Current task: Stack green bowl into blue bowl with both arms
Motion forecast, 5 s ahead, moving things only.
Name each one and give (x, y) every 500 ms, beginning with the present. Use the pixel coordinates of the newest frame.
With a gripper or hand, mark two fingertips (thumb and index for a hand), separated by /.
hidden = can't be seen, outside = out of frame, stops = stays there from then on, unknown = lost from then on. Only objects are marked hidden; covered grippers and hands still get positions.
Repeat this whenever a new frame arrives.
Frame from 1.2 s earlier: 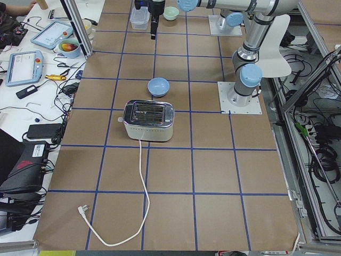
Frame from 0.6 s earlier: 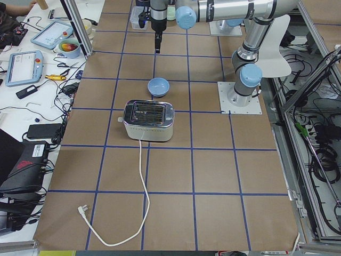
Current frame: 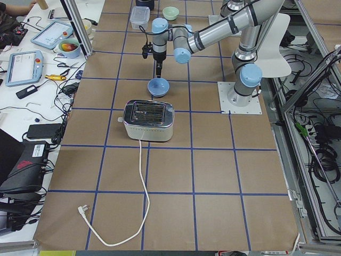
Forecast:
blue bowl: (158, 87) (158, 86) (157, 85) (157, 71) (157, 55) (157, 52) stops
green bowl: (170, 13) (170, 13) (170, 13) (170, 13) (170, 13) hidden hidden (167, 13) (163, 23) (158, 36) (156, 43)
left gripper: (159, 78)/(159, 75) (158, 78)/(158, 75) (157, 78)/(157, 76) (157, 65)/(157, 63) (157, 49)/(157, 47) (152, 44)/(152, 42) (147, 42)/(147, 39) (141, 42)/(141, 39) (142, 43)/(142, 40) (146, 43)/(146, 40) (148, 43)/(148, 40)
hand on the left: outside outside outside outside (297, 140)/(297, 146) (296, 116)/(296, 122) (295, 88)/(295, 93) outside outside (276, 80)/(274, 84) (276, 78)/(274, 82)

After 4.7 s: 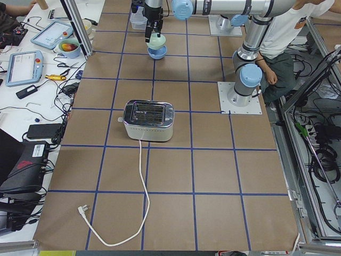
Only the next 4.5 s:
green bowl: (156, 41) (157, 44) (157, 47) stops
hand on the left: (276, 80)/(274, 84) (276, 76)/(274, 80) (276, 72)/(274, 77) stops

